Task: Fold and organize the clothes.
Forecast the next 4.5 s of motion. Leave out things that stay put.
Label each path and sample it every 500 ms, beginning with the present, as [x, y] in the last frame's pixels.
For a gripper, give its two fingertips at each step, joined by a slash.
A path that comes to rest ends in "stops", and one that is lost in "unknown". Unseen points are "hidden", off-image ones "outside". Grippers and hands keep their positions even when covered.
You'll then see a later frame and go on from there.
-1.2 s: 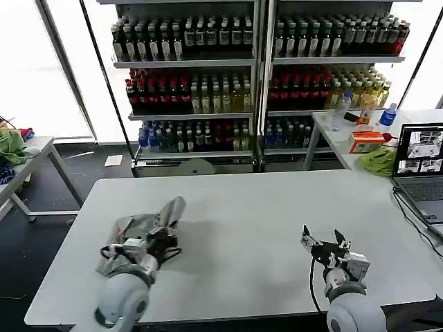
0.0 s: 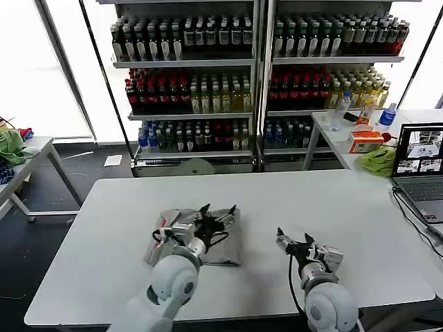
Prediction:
folded gray shirt: [196, 238] [199, 238] [196, 238] [197, 238] [208, 235] [235, 226] [243, 222] stops
robot's left gripper: [217, 204]/[239, 205] [159, 202]/[182, 201] [136, 203]/[160, 202] [130, 206]/[154, 203] [127, 206]/[151, 203] [130, 209]/[154, 206] [132, 212]/[156, 209] [130, 209]/[154, 205] [123, 209]/[150, 206] [117, 208]/[144, 205]
robot's right gripper: [281, 227]/[304, 231] [239, 213]/[259, 218] [226, 217]/[244, 222] [233, 222]/[233, 222] [243, 219]/[243, 219] [260, 207]/[279, 209] [276, 200]/[296, 201] [303, 183]/[327, 182] [343, 187]/[372, 185] [354, 193]/[385, 192]

